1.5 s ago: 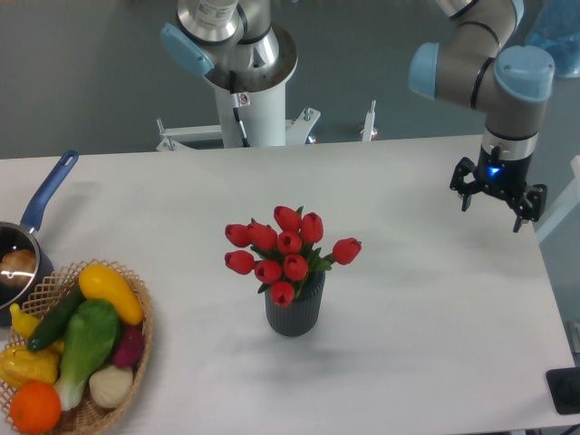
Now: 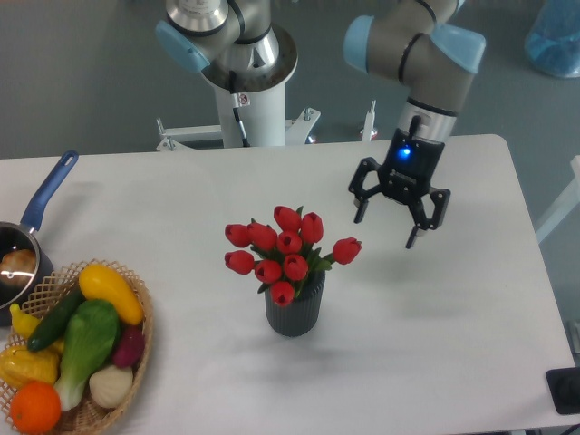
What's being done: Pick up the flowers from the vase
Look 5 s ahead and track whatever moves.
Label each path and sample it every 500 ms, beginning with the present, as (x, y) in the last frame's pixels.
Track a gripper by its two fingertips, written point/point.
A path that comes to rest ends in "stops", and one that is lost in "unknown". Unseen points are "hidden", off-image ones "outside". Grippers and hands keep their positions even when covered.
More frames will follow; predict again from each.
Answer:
red tulip bouquet: (287, 256) (287, 256) (287, 256) (285, 257) (281, 259) (284, 258) (282, 257) (280, 256) (277, 256) (282, 242) (289, 222)
gripper: (402, 248)/(355, 224) (382, 241)/(328, 216) (369, 262)/(317, 233) (343, 274)/(294, 242) (335, 273)/(287, 239) (335, 279)/(288, 245) (328, 281)/(284, 246) (320, 279)/(277, 244) (298, 269)/(278, 253) (285, 250)/(285, 250) (295, 230)/(295, 230)

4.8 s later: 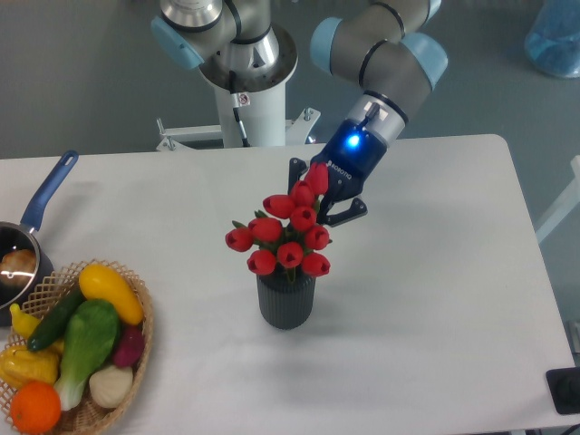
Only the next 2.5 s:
red tulip bouquet: (286, 231) (292, 208) (296, 181) (331, 170) (402, 190) (472, 209)
gripper: (293, 237)/(293, 237) (296, 216)/(296, 216) (294, 199)/(294, 199) (294, 171)/(294, 171) (408, 149)/(408, 149) (463, 191)/(463, 191)

